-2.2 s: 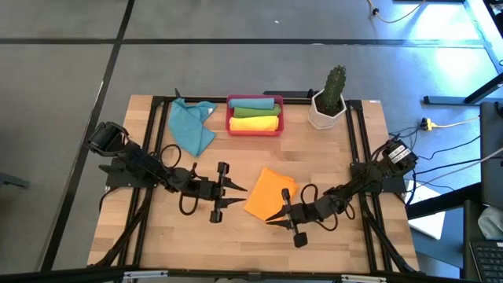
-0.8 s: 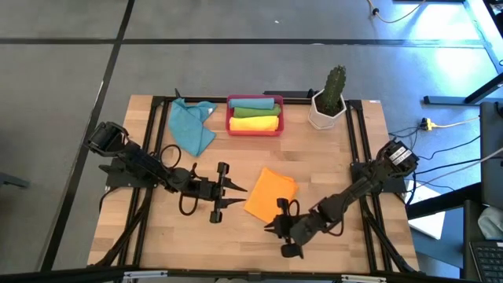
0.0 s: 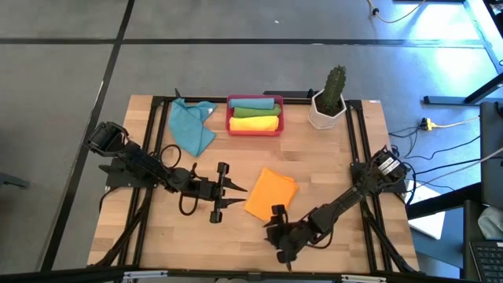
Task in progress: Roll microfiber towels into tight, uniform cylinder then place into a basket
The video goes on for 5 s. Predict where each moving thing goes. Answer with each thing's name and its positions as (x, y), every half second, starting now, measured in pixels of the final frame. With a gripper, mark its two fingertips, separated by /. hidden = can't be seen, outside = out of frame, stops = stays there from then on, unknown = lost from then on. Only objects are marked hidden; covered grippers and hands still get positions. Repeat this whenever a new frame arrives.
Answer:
orange microfiber towel: (271, 195) (271, 195) (271, 195) (271, 194) (271, 194) (271, 192) (271, 191) (273, 190) (275, 188) stops
robot's left gripper: (247, 192)/(246, 199) (247, 192)/(246, 199) (247, 192)/(246, 199) (247, 192)/(246, 199) (247, 192)/(246, 199) (247, 192)/(246, 199) (247, 192)/(246, 199) (247, 192)/(246, 199) (247, 192)/(246, 199) (250, 195)/(249, 202) (254, 203)/(251, 210)
robot's right gripper: (266, 240)/(264, 228) (275, 236)/(274, 224) (276, 229)/(275, 218) (278, 222)/(278, 211) (278, 220)/(278, 210) (280, 214)/(280, 210) (281, 212)/(281, 210) (282, 210)/(282, 210) (282, 209)/(282, 209) (287, 205)/(288, 204) (286, 205)/(287, 204)

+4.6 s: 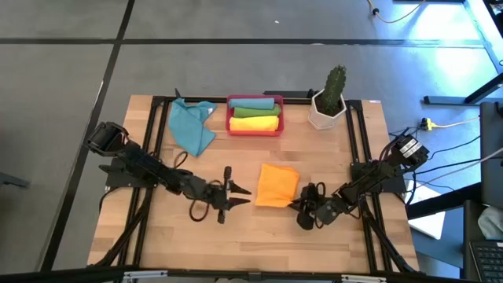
robot's left gripper: (251, 194)/(250, 200) (254, 205)/(251, 214) (257, 198)/(254, 208) (261, 197)/(259, 206) (262, 199)/(259, 206) (261, 201)/(261, 202) (258, 202)/(258, 202) (261, 206)/(261, 206) stops
robot's right gripper: (287, 205)/(287, 204) (286, 205)/(287, 204) (286, 205)/(287, 204) (287, 205)/(287, 204) (287, 205)/(287, 204) (286, 206)/(287, 204) (284, 212)/(284, 206) (279, 225)/(279, 214) (279, 222)/(282, 213) (287, 216)/(291, 207) (290, 217)/(293, 208)

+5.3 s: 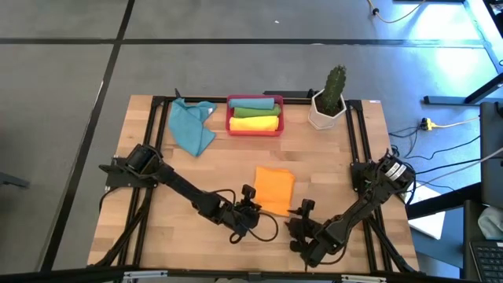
orange microfiber towel: (273, 191) (273, 191) (274, 193) (275, 197) (276, 200) (272, 202) (268, 204) stops
robot's left gripper: (261, 207)/(261, 207) (261, 208)/(261, 208) (261, 208)/(261, 208) (259, 212)/(259, 212) (257, 215)/(257, 215) (251, 223)/(251, 223) (249, 210)/(249, 210) (247, 207)/(246, 209) (253, 197)/(251, 204) (256, 207)/(255, 213) (255, 204)/(253, 210)
robot's right gripper: (285, 221)/(288, 210) (281, 219)/(285, 203) (286, 213)/(288, 205) (288, 216)/(288, 216) (286, 226)/(286, 226) (284, 231)/(284, 231) (283, 224)/(283, 224) (284, 222)/(284, 221) (282, 222)/(283, 218) (282, 218)/(283, 214) (279, 222)/(281, 211)

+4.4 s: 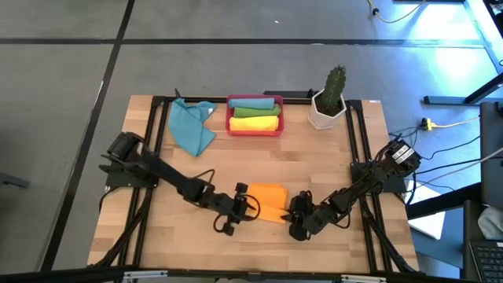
orange microfiber towel: (266, 203) (266, 203) (266, 202) (266, 202) (266, 202) (266, 201) (267, 201) (264, 202) (258, 211) (254, 214) (254, 207)
robot's left gripper: (256, 210)/(254, 217) (255, 203)/(254, 209) (254, 203)/(252, 209) (251, 210)/(248, 217) (253, 211)/(248, 220) (254, 203)/(249, 211) (254, 201)/(250, 208) (247, 208)/(247, 208) (240, 222)/(240, 222) (234, 226)/(234, 226) (234, 215)/(234, 215)
robot's right gripper: (282, 218)/(283, 214) (280, 221)/(282, 212) (277, 217)/(280, 204) (276, 226)/(276, 213) (273, 229)/(273, 216) (278, 224)/(279, 212) (278, 221)/(278, 212) (278, 218)/(278, 217) (274, 230)/(274, 230) (269, 230)/(269, 230) (268, 220)/(268, 220)

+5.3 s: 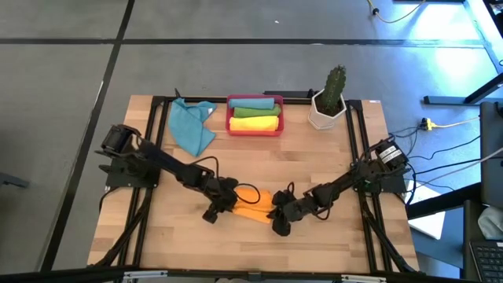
robot's left gripper: (233, 210)/(232, 212) (241, 214)/(237, 220) (247, 204)/(244, 210) (242, 201)/(239, 207) (241, 200)/(239, 206) (241, 200)/(239, 206) (241, 200)/(239, 205) (243, 196)/(240, 204) (241, 200)/(237, 210) stops
robot's right gripper: (268, 217)/(269, 217) (269, 216)/(269, 216) (269, 216)/(269, 216) (265, 221)/(266, 209) (265, 226)/(264, 214) (262, 217)/(262, 206) (263, 213)/(263, 203) (263, 209)/(263, 208) (257, 215)/(257, 214) (256, 215)/(256, 214) (259, 211)/(259, 211)

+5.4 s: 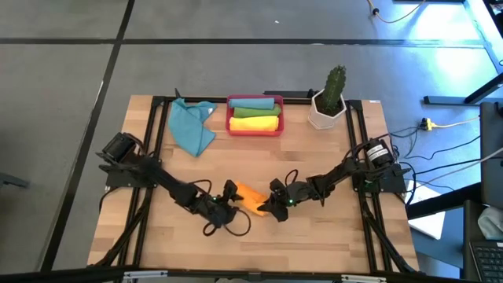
orange microfiber towel: (251, 199) (252, 200) (253, 199) (253, 199) (252, 198) (252, 197) (252, 196) (252, 195) (253, 190) (252, 165) (250, 139)
robot's left gripper: (243, 199)/(239, 208) (245, 199)/(241, 208) (244, 199)/(240, 209) (244, 199)/(240, 209) (244, 199)/(240, 208) (244, 199)/(240, 208) (244, 199)/(240, 208) (244, 196)/(240, 205) (242, 190)/(240, 195) (241, 169)/(241, 170) (241, 128)/(241, 128)
robot's right gripper: (259, 209)/(259, 209) (261, 210)/(261, 208) (262, 205)/(262, 199) (259, 208)/(259, 195) (257, 218)/(256, 205) (261, 210)/(261, 198) (263, 210)/(263, 198) (263, 204)/(265, 193) (265, 199)/(265, 195) (263, 177)/(264, 175) (264, 134)/(264, 132)

